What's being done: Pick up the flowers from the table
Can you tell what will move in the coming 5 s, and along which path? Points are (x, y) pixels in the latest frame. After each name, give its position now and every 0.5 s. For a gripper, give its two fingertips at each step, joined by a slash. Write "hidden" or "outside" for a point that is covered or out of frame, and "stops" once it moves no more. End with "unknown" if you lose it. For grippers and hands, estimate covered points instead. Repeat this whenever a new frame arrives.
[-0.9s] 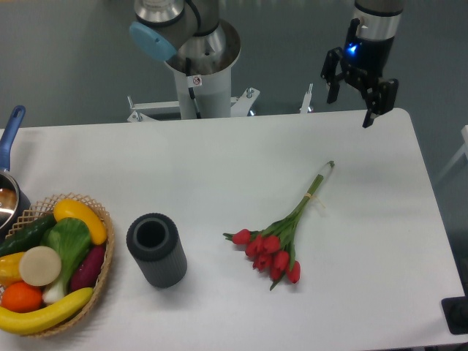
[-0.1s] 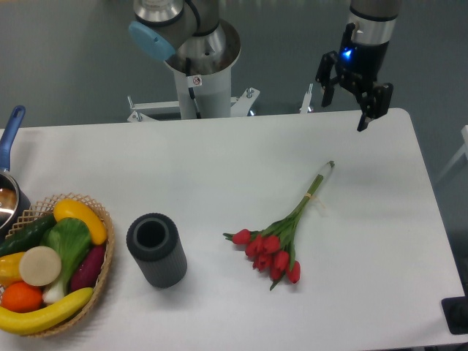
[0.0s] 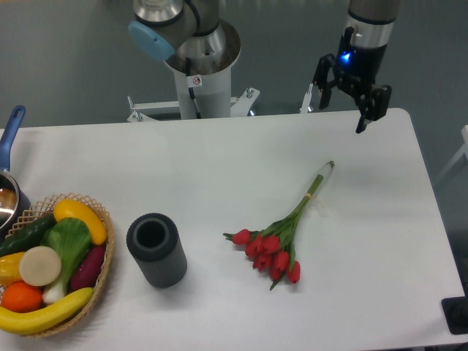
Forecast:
red tulip bouquet: (281, 234) (281, 234) (281, 234) (281, 234) (281, 234) (281, 234) (281, 234) (281, 234) (278, 233) (279, 231) (283, 210)
gripper: (359, 129)/(325, 107) (343, 146)/(307, 125) (320, 177)/(285, 154) (313, 202)/(280, 180) (307, 223)/(275, 200) (308, 228)/(277, 207) (304, 234)/(273, 212) (301, 234)/(272, 213) (294, 232)/(276, 219) (293, 229)/(281, 221) (298, 224)/(287, 217)

